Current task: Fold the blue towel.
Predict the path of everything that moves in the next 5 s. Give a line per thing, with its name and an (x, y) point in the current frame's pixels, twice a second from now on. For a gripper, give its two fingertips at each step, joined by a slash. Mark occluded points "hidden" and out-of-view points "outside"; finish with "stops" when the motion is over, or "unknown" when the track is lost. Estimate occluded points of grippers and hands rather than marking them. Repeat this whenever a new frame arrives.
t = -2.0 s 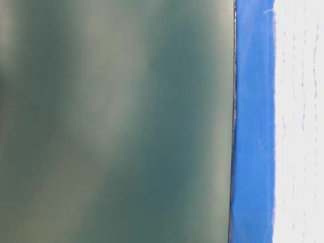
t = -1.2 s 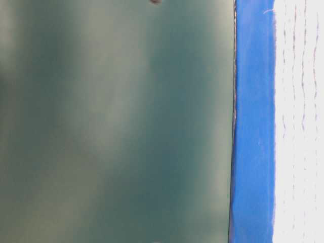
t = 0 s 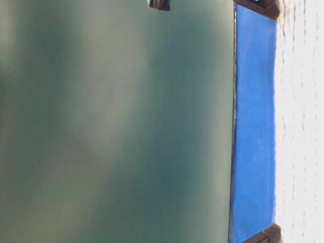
white towel with blue stripes: (300, 121) (300, 121) (298, 122) (296, 123) (295, 118) (318, 116) (323, 121) stops
left gripper: (276, 225)/(281, 233) (277, 229)/(281, 234) (270, 230)/(274, 234) (257, 229)/(261, 233) outside outside outside outside outside outside outside
right gripper: (275, 19)/(279, 14) (275, 20)/(278, 16) (267, 20)/(271, 17) (255, 21)/(258, 18) (252, 6)/(256, 3) outside outside outside outside outside outside

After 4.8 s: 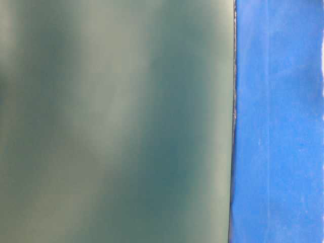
white towel with blue stripes: (323, 121) (323, 121) (298, 122) (269, 123) (266, 123) (258, 122) (263, 100) (249, 42) (264, 37) (285, 64) (291, 84)
left gripper: outside outside outside outside outside (208, 168)/(214, 172) (219, 88)/(226, 92) outside (314, 13)/(322, 16) (320, 58)/(323, 69) (323, 107)/(323, 125)
right gripper: outside outside outside outside outside (178, 49)/(181, 46) (168, 90)/(171, 86) outside (200, 79)/(203, 76) (204, 95)/(207, 92) (208, 106)/(211, 103)

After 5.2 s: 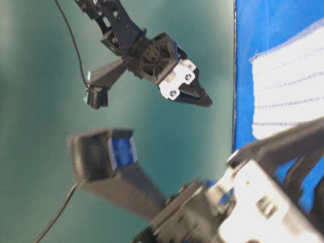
white towel with blue stripes: (293, 91) (293, 91) (293, 91) (293, 91) (293, 91) (293, 91) (293, 91) (291, 93) (288, 96) (282, 96) (273, 95)
left gripper: (323, 120)/(323, 139) (218, 161)/(232, 178) (133, 212)/(140, 216) (136, 222)/(144, 226) (153, 184)/(162, 187) (222, 131)/(226, 134) (256, 118)/(259, 121) (255, 118)/(257, 122) (248, 122)/(251, 125) (236, 120)/(239, 123) (218, 120)/(222, 123)
right gripper: (209, 107)/(212, 103) (177, 70)/(181, 66) (132, 9)/(137, 6) (143, 3)/(146, 2) (161, 18)/(165, 15) (217, 56)/(220, 53) (253, 69)/(256, 66) (256, 72)/(259, 68) (248, 75)/(251, 72) (236, 74)/(240, 71) (219, 64)/(222, 60)

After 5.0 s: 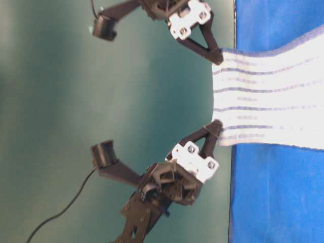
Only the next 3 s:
white towel with blue stripes: (272, 95) (285, 90) (306, 86) stops
left gripper: (217, 120)/(221, 124) (255, 120)/(260, 125) (312, 124)/(319, 130) (316, 134)/(323, 139) (323, 143)/(323, 167) (202, 191)/(208, 216) outside
right gripper: (218, 64)/(222, 61) (251, 42)/(256, 38) (306, 23)/(312, 18) (320, 26)/(323, 21) (323, 27)/(323, 18) outside outside

